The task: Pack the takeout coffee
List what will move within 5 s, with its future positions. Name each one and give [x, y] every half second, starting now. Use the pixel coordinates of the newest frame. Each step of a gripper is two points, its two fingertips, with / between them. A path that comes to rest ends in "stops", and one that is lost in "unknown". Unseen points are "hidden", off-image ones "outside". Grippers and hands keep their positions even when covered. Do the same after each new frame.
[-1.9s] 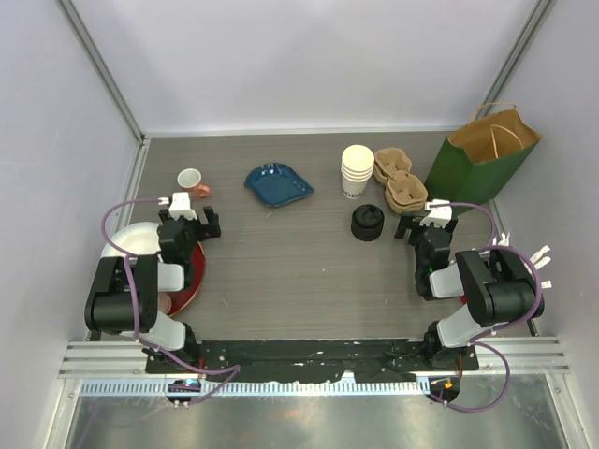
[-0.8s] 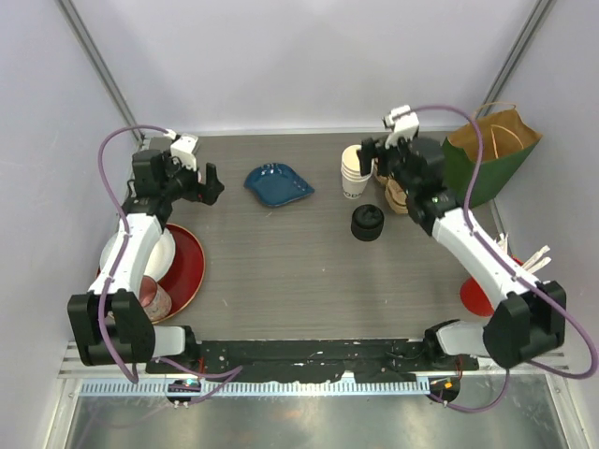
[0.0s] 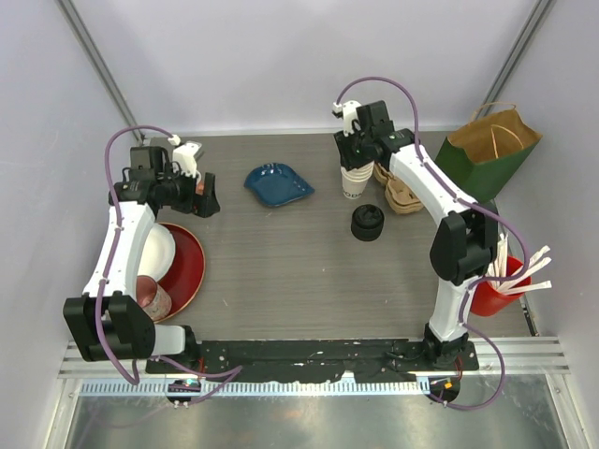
white paper cup: [357, 166] [357, 166] [358, 165] [360, 162] [356, 178] [350, 185] [351, 185] [352, 184] [354, 171] [357, 151] [277, 202]
white paper cup: [356, 170] [356, 170] [357, 170] [359, 167] [354, 182] [349, 189] [350, 189] [351, 188] [352, 183] stops
stack of white paper cups: [355, 178] [355, 178] [355, 177] [356, 175] [352, 189] [347, 196] [348, 195] [349, 195] [351, 191] stops
robot's left gripper: [192, 200]/[218, 207] [190, 201]/[217, 208] [190, 200]/[217, 208] [192, 200]/[218, 208] [273, 171]/[287, 175] [320, 179]/[333, 177] [325, 181]/[336, 178] [327, 182]/[337, 179] [331, 175]/[342, 172] [313, 169]/[329, 168] [210, 141]/[230, 136]
robot's right gripper: [342, 164]/[350, 160] [343, 167]/[346, 165] [345, 165]/[346, 165] [350, 158]/[350, 158] [343, 179]/[343, 179] [339, 186]/[340, 185] [340, 186]/[340, 185] [340, 185]/[341, 184] [349, 166]/[349, 165] [349, 148]/[349, 148] [270, 208]/[270, 207]

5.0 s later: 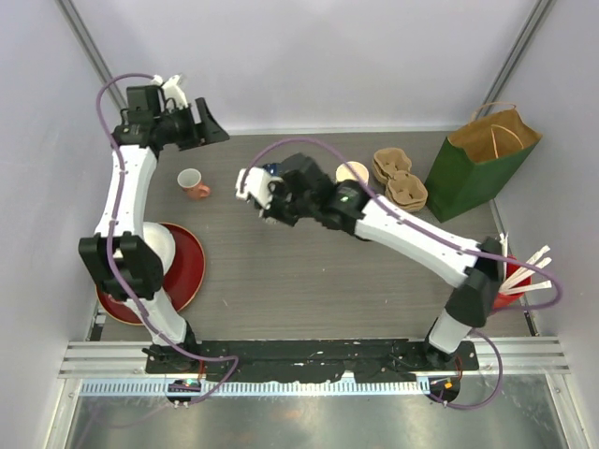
white paper cup: [274, 204] [262, 242] hidden [262, 242] stops
white paper cup: [352, 181] [352, 181] [352, 181] [352, 181] [352, 181] [353, 181] [353, 186] [352, 190] [352, 189] [353, 182] [352, 165]
robot's left gripper: [210, 141]/[229, 136] [206, 166]/[226, 161] [206, 165]/[226, 161] [208, 168]/[228, 164] [232, 177]/[250, 173] [262, 181]/[280, 180] [309, 178]/[322, 177] [322, 182]/[333, 178] [327, 186]/[337, 183] [328, 186]/[338, 183] [328, 176]/[338, 174]
robot's right gripper: [269, 209]/[269, 209] [254, 250]/[254, 249] [256, 264]/[258, 245] [308, 173]/[323, 159] [331, 179]/[345, 170] [339, 180]/[342, 179] [339, 186]/[339, 185] [338, 192]/[338, 192] [339, 191]/[339, 191] [341, 180]/[342, 179] [346, 155]/[346, 155]

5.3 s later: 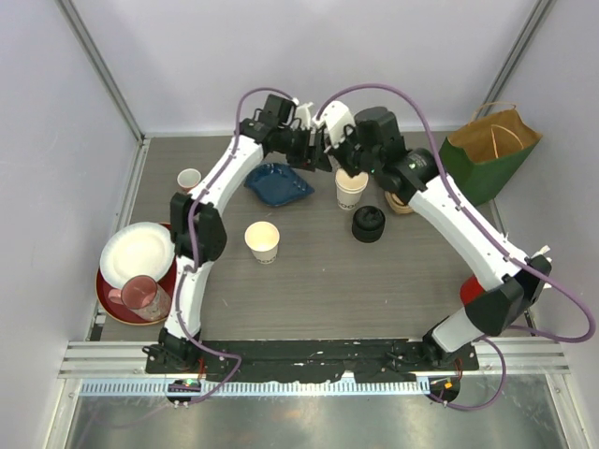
white paper cup: [352, 155] hidden [314, 244] [316, 237] [318, 231] stops
robot's left gripper: [314, 168]/[330, 167] [224, 148]/[250, 152] [205, 176]/[234, 183] [211, 184]/[236, 190] [229, 208]/[250, 217] [226, 206]/[248, 217] [219, 201]/[243, 213] stops
robot's right gripper: [337, 155]/[338, 155] [312, 229]/[312, 229] [305, 253]/[305, 252] [309, 243]/[309, 242] [310, 237]/[310, 236] [303, 240]/[315, 218] [373, 183]/[386, 180] [371, 201]/[380, 197] [371, 208]/[381, 204] [372, 211]/[378, 208] [374, 211]/[376, 211]

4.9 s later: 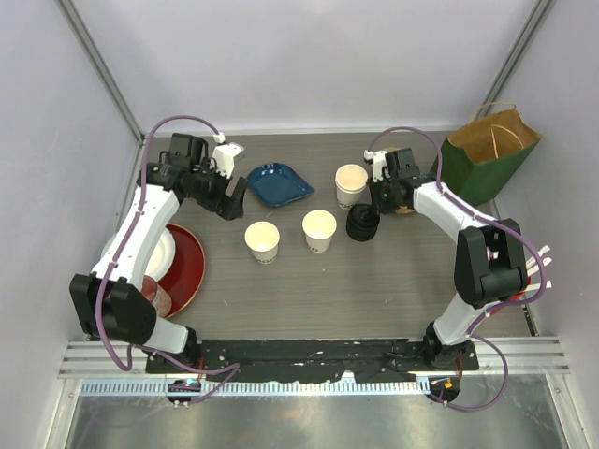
black cup lid: [364, 216] [368, 211] [329, 212] [325, 216] [322, 220] [318, 223] stops
robot's left gripper: [219, 200]/[242, 214] [220, 200]/[242, 214] [223, 199]/[246, 210] [224, 200]/[248, 210] [225, 200]/[248, 210] [225, 200]/[248, 210] [225, 200]/[248, 210] [225, 200]/[248, 210] [227, 200]/[250, 211] [241, 197]/[263, 210] [273, 203]/[274, 203]
robot's right gripper: [374, 211]/[375, 210] [378, 205]/[380, 204] [342, 201]/[344, 200] [330, 212]/[332, 210] [328, 213]/[329, 211] [326, 213]/[327, 212] [327, 213]/[328, 211] [327, 213]/[329, 211] [327, 212]/[329, 211] [324, 216]/[332, 209] [326, 201]/[329, 198]

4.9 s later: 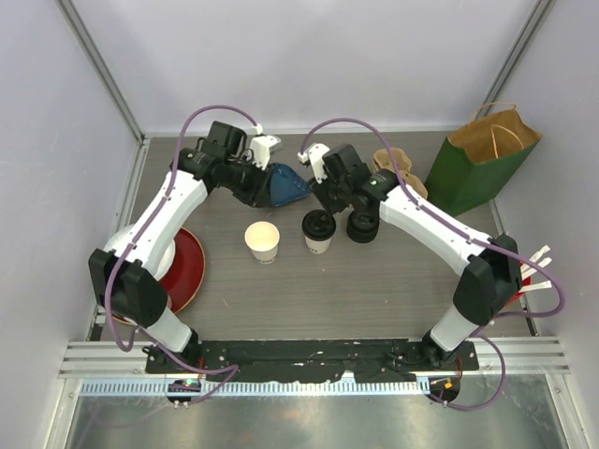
robot's left gripper: [266, 201]/[272, 205] [302, 211]/[303, 211] [314, 212]/[314, 212] [315, 219]/[315, 219] [313, 213]/[314, 213] [303, 217]/[306, 218] [306, 219]/[308, 219] [307, 220]/[308, 220] [306, 220]/[309, 220] [300, 215]/[304, 215] [299, 218]/[304, 218]
robot's right gripper: [324, 206]/[333, 197] [323, 218]/[323, 218] [322, 210]/[322, 210] [322, 217]/[322, 217] [321, 203]/[327, 201] [335, 222]/[341, 222] stops

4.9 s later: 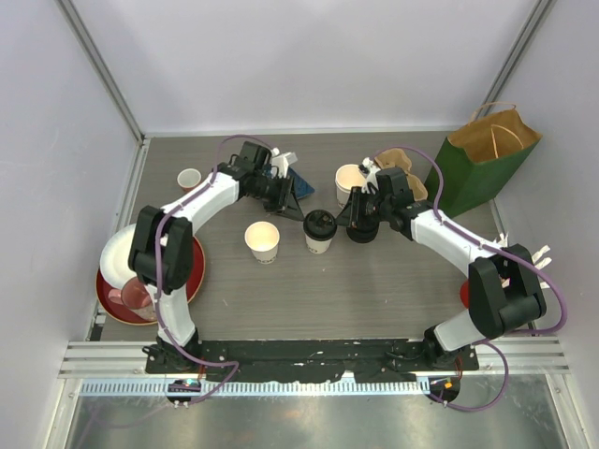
white paper cup: [319, 233] [319, 234] [316, 235] [312, 234] [312, 238] [313, 241] [313, 242] [312, 246] [315, 249] stops
black cup lid: [320, 224] [320, 225] [319, 227] [312, 226] [312, 230] [313, 233] [313, 235] [312, 237] [315, 240] stops
robot's left gripper: [299, 218]/[303, 218] [300, 219]/[304, 219] [300, 216]/[305, 216] [294, 214]/[300, 214] [294, 224]/[299, 224] [296, 227]/[299, 227] [296, 229]/[299, 228] [295, 232]/[298, 231] [301, 236]/[301, 236] stops
robot's right gripper: [336, 223]/[339, 223] [336, 223]/[339, 223] [335, 227]/[339, 227] [328, 222]/[332, 222] [328, 224]/[333, 224] [328, 225]/[333, 224] [330, 228]/[335, 228] stops

